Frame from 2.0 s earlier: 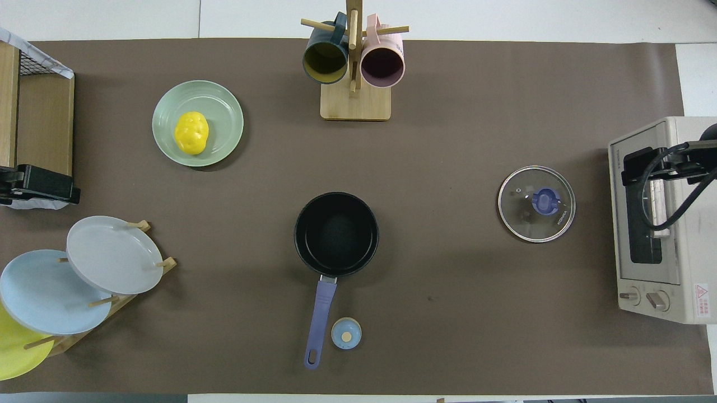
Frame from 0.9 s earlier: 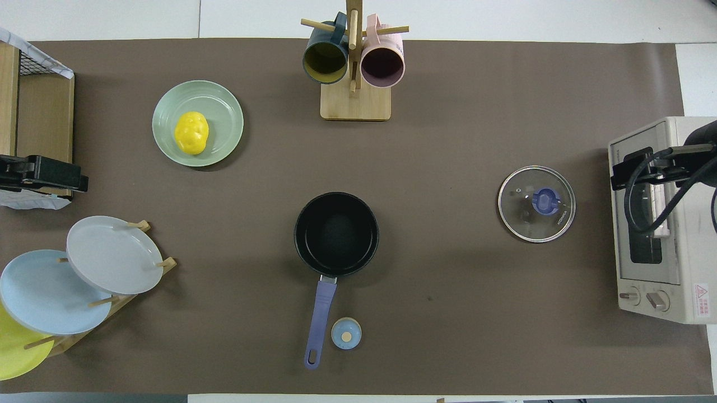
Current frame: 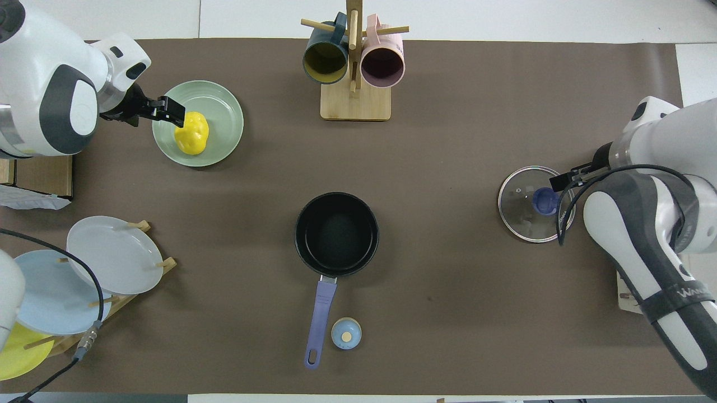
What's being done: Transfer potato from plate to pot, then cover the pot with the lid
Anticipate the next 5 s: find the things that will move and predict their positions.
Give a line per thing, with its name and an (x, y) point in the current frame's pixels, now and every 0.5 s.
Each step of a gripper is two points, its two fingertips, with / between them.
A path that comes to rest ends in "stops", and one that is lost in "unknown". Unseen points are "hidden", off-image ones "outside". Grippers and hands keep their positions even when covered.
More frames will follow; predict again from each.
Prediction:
yellow potato: (192, 133) (192, 133) (192, 133) (190, 134) (191, 131) (251, 171) (322, 232) (333, 245) (339, 250) stops
glass lid with blue knob: (537, 204) (537, 204) (537, 204) (537, 204) (537, 204) (537, 204) (537, 204) (538, 203) (532, 199) (506, 188) (495, 185)
robot's left gripper: (178, 121)/(137, 120) (191, 115)/(151, 113) (207, 124)/(169, 120) (204, 127)/(177, 124) (201, 116)/(172, 116) (261, 151)/(227, 155) (336, 216)/(305, 219) (345, 230)/(316, 232) (352, 237)/(325, 238) stops
robot's right gripper: (596, 168)/(554, 183) (560, 180)/(522, 195) (556, 185)/(520, 201) (560, 189)/(524, 205) (564, 194)/(528, 209) (562, 194)/(529, 209) (561, 195)/(529, 208) (556, 196)/(531, 207) (551, 192)/(525, 203) (521, 179)/(492, 190) (512, 175)/(482, 186)

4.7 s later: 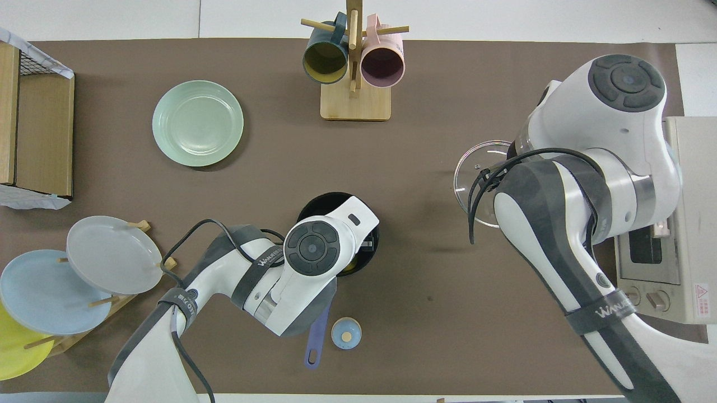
glass lid with blue knob: (497, 185) (492, 185) (466, 189) (421, 204) (364, 225) (337, 238) stops
robot's left gripper: (356, 240)/(329, 240) (358, 235)/(320, 234) (308, 199)/(259, 203) (122, 171)/(63, 173) (76, 185)/(18, 182) (61, 186)/outside (63, 190)/(2, 189) (65, 187)/(4, 187) (76, 186)/(15, 186) stops
robot's right gripper: (519, 175)/(489, 186) (512, 175)/(481, 185) (500, 177)/(469, 187) (408, 213)/(374, 218) (364, 229)/(331, 233) (350, 238)/(317, 242) (348, 236)/(317, 240) stops

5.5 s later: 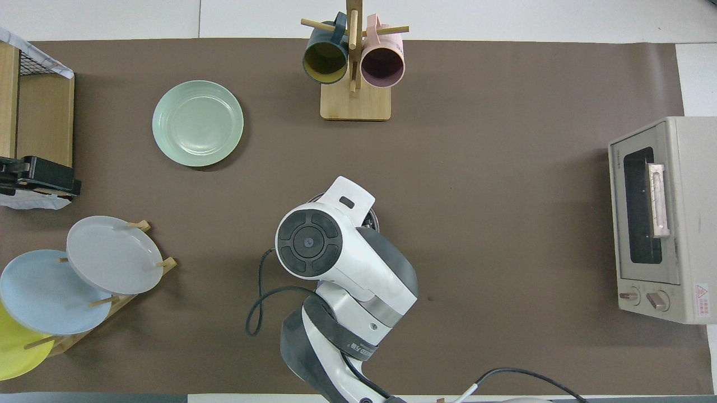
robot's right gripper: (349, 230)/(319, 237) (352, 230)/(316, 237) (358, 226)/(314, 235) (377, 215)/(331, 221) (419, 201)/(368, 207) (593, 187)/(530, 189) (639, 189)/(575, 191) (645, 187)/(581, 190) (657, 187)/(593, 188) stops

